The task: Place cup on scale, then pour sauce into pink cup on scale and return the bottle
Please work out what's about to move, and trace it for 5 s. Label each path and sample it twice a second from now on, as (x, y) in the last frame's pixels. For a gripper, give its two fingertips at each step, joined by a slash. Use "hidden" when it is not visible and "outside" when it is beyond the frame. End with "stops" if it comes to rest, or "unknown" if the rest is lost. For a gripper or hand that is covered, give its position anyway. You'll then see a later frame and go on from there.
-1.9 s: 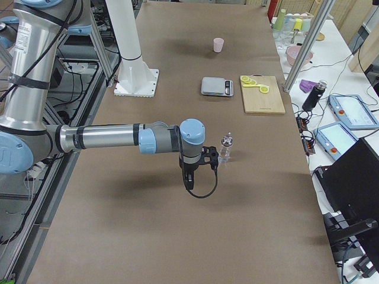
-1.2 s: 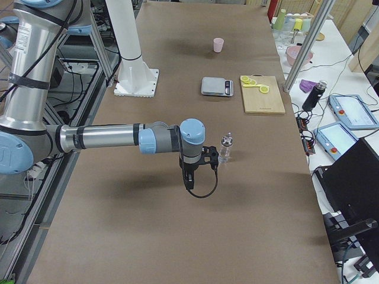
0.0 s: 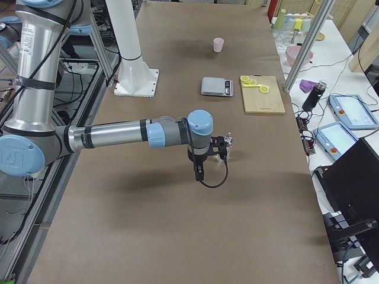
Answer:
pink plastic cup: (219, 45) (219, 45) (219, 45) (219, 45) (219, 45) (219, 45) (219, 45) (219, 46) (222, 49) (224, 52) (223, 58)
robot's left gripper: (218, 1)/(214, 5) outside/(222, 4) (230, 0)/(225, 4) (226, 9)/(220, 13) (221, 21)/(220, 25) (219, 31)/(219, 36) (218, 38)/(218, 41) (218, 40)/(218, 40) (222, 41)/(222, 41) (225, 46)/(225, 46) (223, 53)/(223, 53)
robot's right gripper: (195, 160)/(198, 178) (203, 154)/(208, 172) (207, 152)/(212, 170) (207, 151)/(210, 169) (204, 153)/(205, 171) stops

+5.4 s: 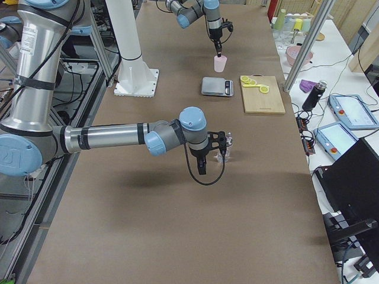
pink plastic cup: (220, 63) (218, 68) (217, 72) (216, 76) stops
robot's left gripper: (219, 58)/(219, 58) (217, 64)/(217, 64) (217, 68)/(217, 68) (215, 70)/(215, 70) (215, 70)/(215, 70) (215, 70)/(215, 70) (215, 70)/(215, 71) (215, 71)/(215, 71) (214, 69)/(215, 72) (217, 58)/(217, 65) (222, 34)/(219, 40)
robot's right gripper: (203, 154)/(204, 172) (203, 153)/(204, 172) (203, 153)/(204, 172) (203, 153)/(204, 172) (203, 153)/(204, 172) (203, 154)/(204, 172) (203, 153)/(204, 172) (203, 153)/(204, 171) (203, 153)/(204, 171) (203, 153)/(204, 171) (203, 144)/(204, 162)

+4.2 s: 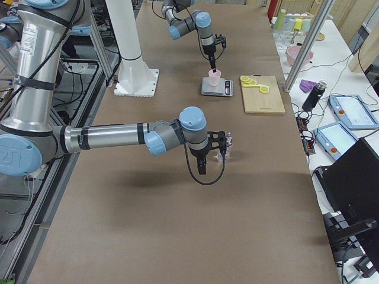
robot's left gripper: (215, 67)/(215, 72) (219, 48)/(217, 55) (226, 23)/(222, 30) outside/(223, 6) outside/(222, 2) outside/(219, 3) stops
robot's right gripper: (203, 153)/(204, 171) (203, 151)/(204, 169) (203, 139)/(203, 157) (203, 138)/(203, 155) (207, 143)/(208, 158) (208, 144)/(210, 159) (211, 149)/(214, 163) (216, 149)/(219, 163) (220, 149)/(222, 162) (222, 149)/(225, 162) (224, 151)/(226, 161)

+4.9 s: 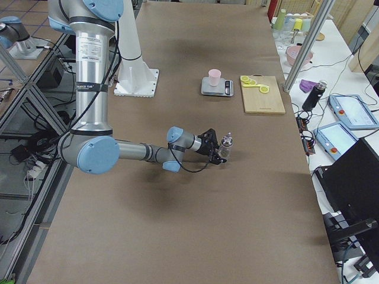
clear glass sauce bottle with metal spout: (225, 149) (226, 147) (227, 144) (227, 142) (228, 130) (224, 114) (219, 97) (215, 91) (212, 87) stops
robot's left gripper: outside/(218, 4) outside/(218, 4) outside/(218, 4) outside/(215, 5) outside outside stops
robot's right gripper: (223, 150)/(226, 162) (225, 151)/(227, 161) (226, 149)/(228, 159) (227, 145)/(229, 154) (227, 135)/(229, 144) (222, 120)/(224, 126) (217, 105)/(218, 108) (211, 98)/(213, 99) (209, 97)/(211, 95) (211, 97)/(212, 93) (214, 96)/(216, 91)

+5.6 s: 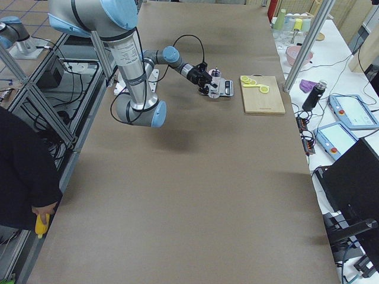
clear glass sauce bottle with metal spout: (215, 84) (216, 85) (216, 84) (215, 83) (215, 82) (215, 82) (216, 81) (217, 80) (219, 80) (222, 82) (225, 88)
robot's right gripper: (215, 96)/(217, 89) (216, 97)/(218, 89) (216, 93)/(219, 85) (216, 93)/(218, 84) (215, 93)/(217, 84) (215, 93)/(217, 84) (216, 93)/(217, 85) (217, 91)/(218, 83) (218, 93)/(219, 88) (220, 94)/(221, 92) (222, 100)/(224, 102)

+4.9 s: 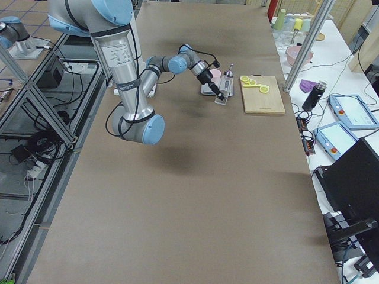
clear glass sauce bottle with metal spout: (225, 87) (224, 93) (224, 99) (223, 109) (222, 115) (222, 117) stops
robot's right gripper: (222, 99)/(223, 100) (222, 103)/(224, 108) (222, 106)/(223, 113) (222, 115)/(223, 123) (221, 120)/(223, 128) (221, 121)/(222, 129) (220, 122)/(222, 129) (220, 121)/(222, 129) (220, 119)/(221, 129) (219, 118)/(221, 129) (212, 112)/(214, 124)

